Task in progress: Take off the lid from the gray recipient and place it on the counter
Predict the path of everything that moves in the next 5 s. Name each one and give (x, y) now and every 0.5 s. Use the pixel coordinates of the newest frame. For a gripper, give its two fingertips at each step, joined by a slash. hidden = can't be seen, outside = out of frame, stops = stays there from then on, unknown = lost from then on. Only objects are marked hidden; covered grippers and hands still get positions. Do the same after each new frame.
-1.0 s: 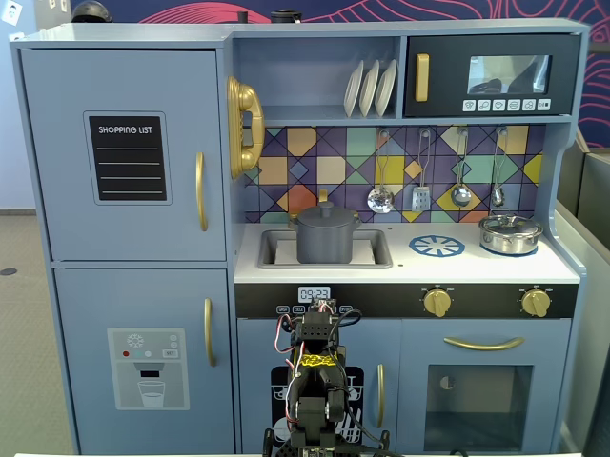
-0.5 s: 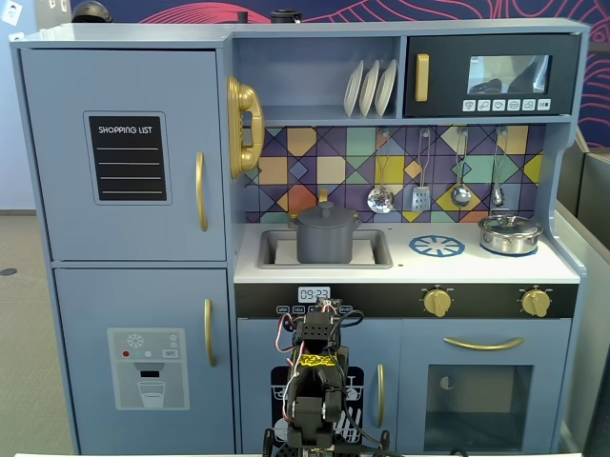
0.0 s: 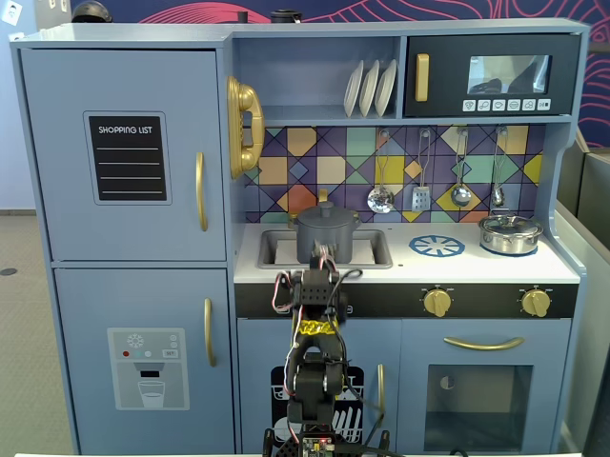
gray pot lid: (325, 215) (325, 215) (325, 215) (325, 215) (325, 215) (325, 215) (328, 193) (371, 212) (414, 230) (423, 242) (424, 253)
black robot gripper: (316, 284)/(327, 284) (314, 209)/(337, 210) (316, 209)/(338, 210) (318, 209)/(338, 209) (320, 208)/(338, 208) (320, 208)/(332, 208) (321, 186)/(333, 186) (365, 204)/(376, 205) (409, 222)/(420, 225) (417, 234)/(429, 237) (417, 244)/(429, 247)

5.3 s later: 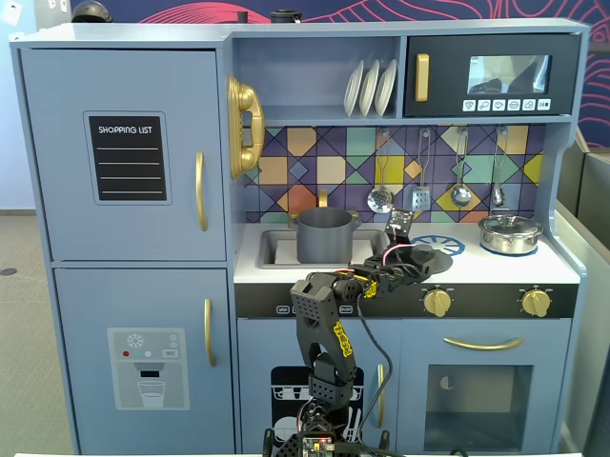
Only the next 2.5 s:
black robot gripper: (417, 250)/(429, 253) (418, 249)/(440, 254) (418, 227)/(439, 228) (346, 241)/(360, 243) (327, 294)/(337, 295) (312, 337)/(318, 337)

